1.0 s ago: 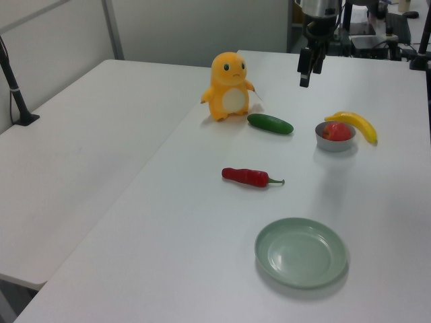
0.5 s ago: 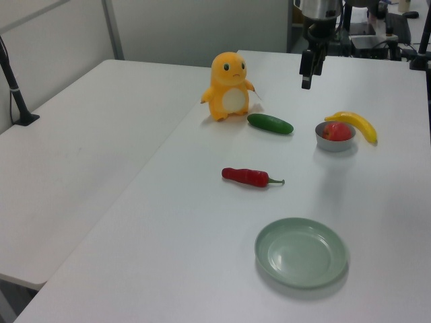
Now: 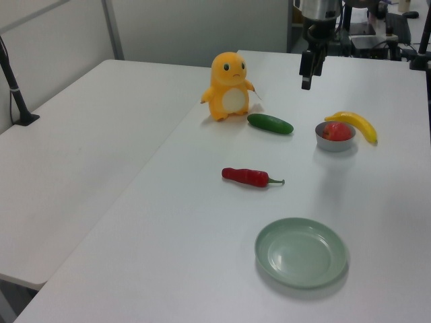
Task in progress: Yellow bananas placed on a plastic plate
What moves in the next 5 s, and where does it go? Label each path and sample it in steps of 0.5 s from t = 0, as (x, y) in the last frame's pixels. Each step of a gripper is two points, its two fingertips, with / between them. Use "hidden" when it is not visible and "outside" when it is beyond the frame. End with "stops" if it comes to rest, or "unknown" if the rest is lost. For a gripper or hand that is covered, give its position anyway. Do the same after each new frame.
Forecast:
yellow banana: (356, 121) (356, 121) (356, 121) (356, 121) (356, 121) (359, 121) (359, 120) (341, 96) (311, 91) (286, 127) (294, 175)
gripper: (317, 77)/(306, 90) (333, 70)/(319, 81) (357, 83)/(342, 94) (371, 92)/(356, 103) (367, 110)/(353, 121) (364, 120)/(356, 127) (360, 120)/(356, 124) (345, 96)/(341, 99) (312, 93)/(308, 96) (285, 129)/(281, 132) (288, 175)/(285, 179)

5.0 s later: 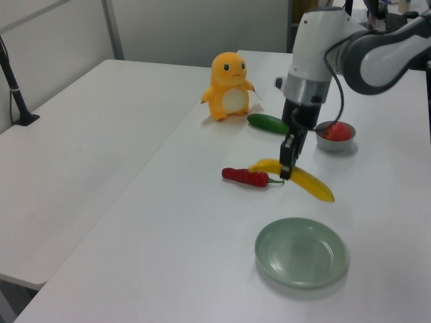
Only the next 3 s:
yellow banana: (294, 174) (307, 220) (301, 239) (299, 246) stops
gripper: (288, 174)/(285, 178) (300, 219)/(298, 225) (298, 231)/(294, 243) (296, 219)/(288, 240) (288, 170)/(278, 188) (307, 131)/(301, 149) (316, 102)/(307, 118)

